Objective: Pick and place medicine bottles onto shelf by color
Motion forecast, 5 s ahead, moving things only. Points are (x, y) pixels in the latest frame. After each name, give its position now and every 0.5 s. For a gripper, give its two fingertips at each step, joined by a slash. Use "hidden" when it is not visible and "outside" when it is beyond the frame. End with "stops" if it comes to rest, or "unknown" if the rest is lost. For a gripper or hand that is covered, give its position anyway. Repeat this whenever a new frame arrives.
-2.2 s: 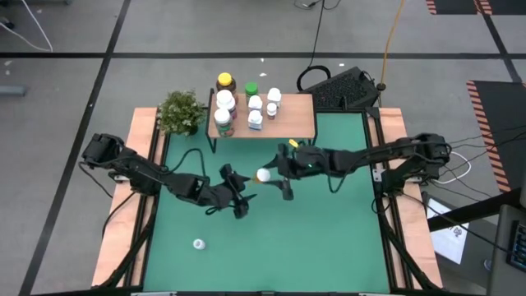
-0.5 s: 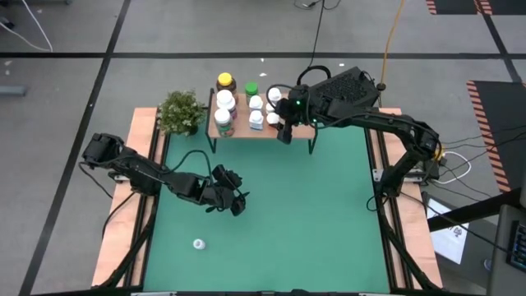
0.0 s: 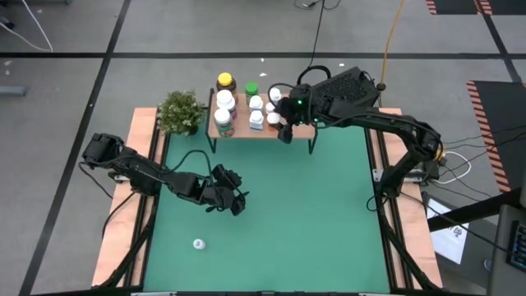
robot's left gripper: (242, 178)/(249, 192) (233, 178)/(242, 190) (229, 181)/(239, 193) (241, 177)/(251, 192) (237, 205)/(240, 222) (210, 227)/(213, 244) (197, 238)/(199, 255) (198, 234)/(200, 252) (199, 239)/(200, 247) (201, 239)/(202, 253) (203, 240)/(204, 249)
robot's right gripper: (270, 125)/(275, 112) (276, 144)/(279, 129) (291, 176)/(290, 161) (293, 181)/(291, 164) (295, 193)/(291, 176) (294, 199)/(289, 184) (294, 206)/(290, 190) stops

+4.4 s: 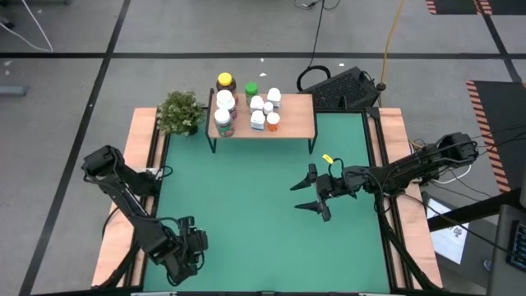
small white bottle: hidden hidden hidden hidden (283, 134) (291, 103) (292, 109) hidden hidden hidden (290, 118)
robot's left gripper: (201, 240)/(202, 253) (203, 239)/(204, 250) (207, 234)/(208, 243) (240, 196)/(242, 203) (278, 131)/(282, 138) (288, 99)/(293, 105) (288, 108)/(291, 114) (288, 110)/(291, 116) (287, 108)/(292, 118) (288, 104)/(293, 116) (274, 111)/(278, 122)
robot's right gripper: (294, 205)/(290, 190) (294, 205)/(290, 190) (294, 202)/(291, 187) (315, 178)/(315, 163) (320, 175)/(320, 160) (320, 178)/(320, 162) (320, 175)/(321, 160) (320, 175)/(321, 160) (320, 175)/(321, 160) (320, 175)/(321, 160) (317, 181)/(318, 166)

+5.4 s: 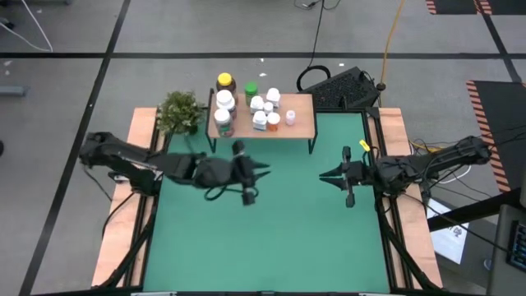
robot's left gripper: (273, 162)/(274, 168) (234, 170)/(234, 171) (217, 169)/(217, 169) (212, 166)/(212, 166) (212, 168)/(213, 169) (212, 173)/(212, 174) (205, 169)/(205, 170) (205, 178)/(205, 179) (208, 180)/(208, 181) stops
robot's right gripper: (319, 178)/(319, 175) (329, 180)/(329, 180) (331, 188)/(331, 188) (325, 176)/(325, 176) (330, 173)/(330, 173) stops

